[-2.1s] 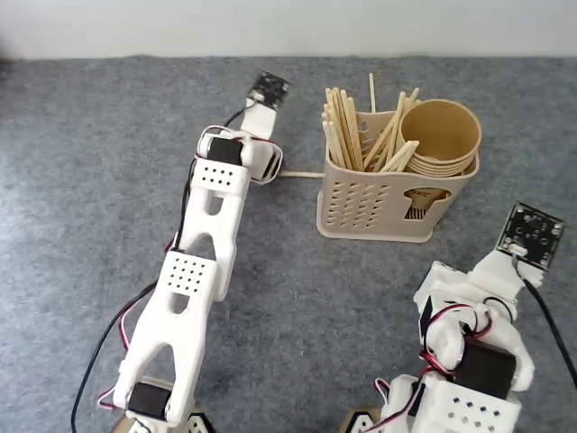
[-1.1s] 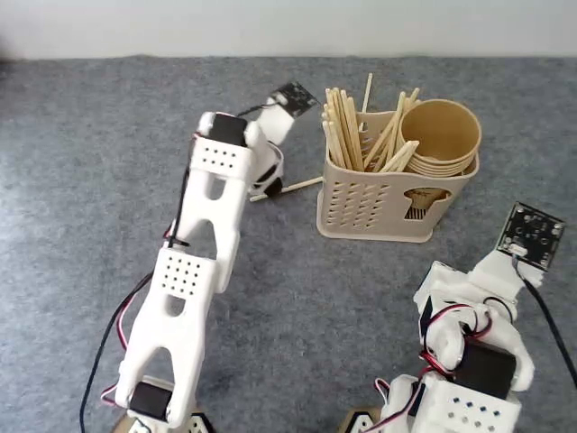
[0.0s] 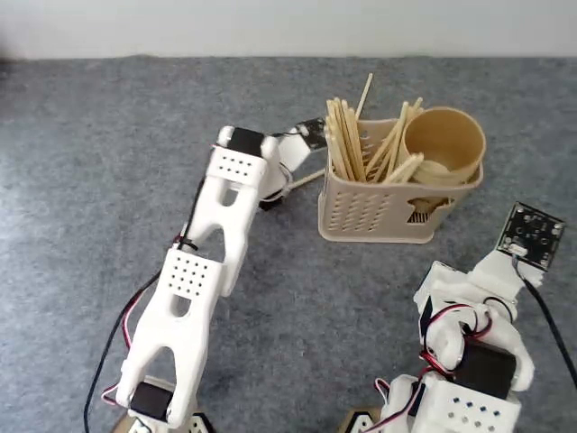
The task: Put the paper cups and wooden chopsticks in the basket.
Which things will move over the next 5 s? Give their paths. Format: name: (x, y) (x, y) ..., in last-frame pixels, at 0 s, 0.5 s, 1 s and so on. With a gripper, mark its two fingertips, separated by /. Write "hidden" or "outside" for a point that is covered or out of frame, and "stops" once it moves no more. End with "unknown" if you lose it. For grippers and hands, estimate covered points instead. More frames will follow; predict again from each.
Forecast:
wooden chopstick: (325, 171) (258, 116) (238, 95) (257, 78) (307, 60) (327, 66) (342, 70) (363, 77) (364, 135) (354, 152) (354, 152)
wooden chopstick: (356, 119) (311, 93) (307, 88) stops
left gripper: (262, 194)/(267, 202) (211, 154)/(216, 160) (189, 143)/(195, 149) (212, 134)/(219, 138) (285, 115)/(295, 118) (304, 128)/(314, 132) (324, 128)/(334, 132) (352, 130)/(361, 132) (359, 139)/(387, 148) (326, 137)/(359, 143) (242, 105)/(273, 100)

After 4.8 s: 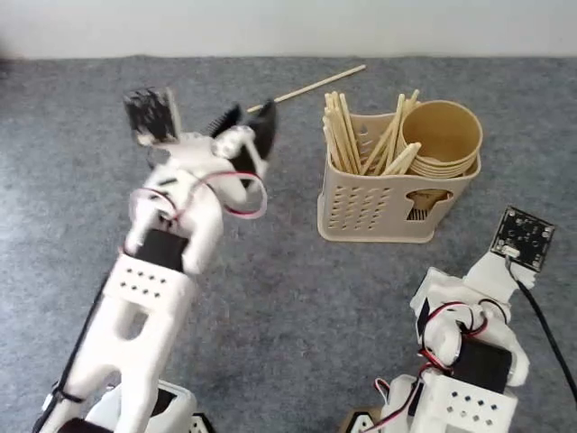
left gripper: (239, 106)/(272, 100) (246, 104)/(275, 101) (250, 112)/(276, 113) (235, 102)/(258, 103) (224, 100)/(244, 101) (230, 121)/(246, 125) (225, 123)/(237, 125) (220, 124)/(227, 125) (196, 97)/(202, 98) (164, 115)/(172, 115) (127, 191)/(134, 192)
right gripper: (446, 298)/(453, 300) (446, 298)/(453, 300) (446, 298)/(453, 300) (443, 298)/(450, 300) (439, 298)/(446, 300) (439, 298)/(446, 300) (439, 298)/(446, 300) (439, 298)/(446, 300) (436, 299)/(444, 301) (428, 298)/(435, 300) (428, 298)/(435, 300)

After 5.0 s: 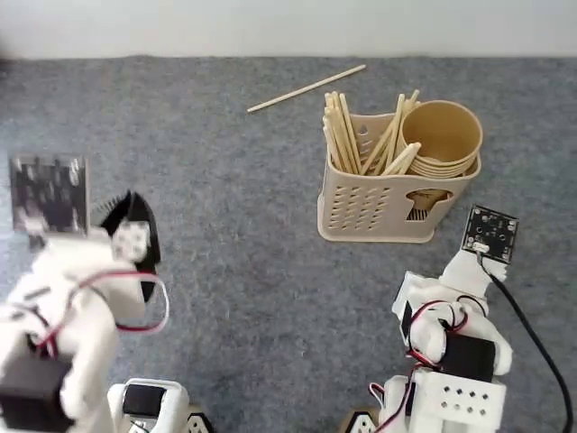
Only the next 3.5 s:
left gripper: (127, 191)/(134, 192) (124, 228)/(131, 228) (127, 257)/(134, 257) (142, 276)/(148, 276) (156, 294)/(162, 295) stops
right gripper: (428, 298)/(435, 300) (413, 305)/(420, 306) (403, 311)/(410, 312) (400, 316)/(407, 317) (397, 321)/(404, 322) stops

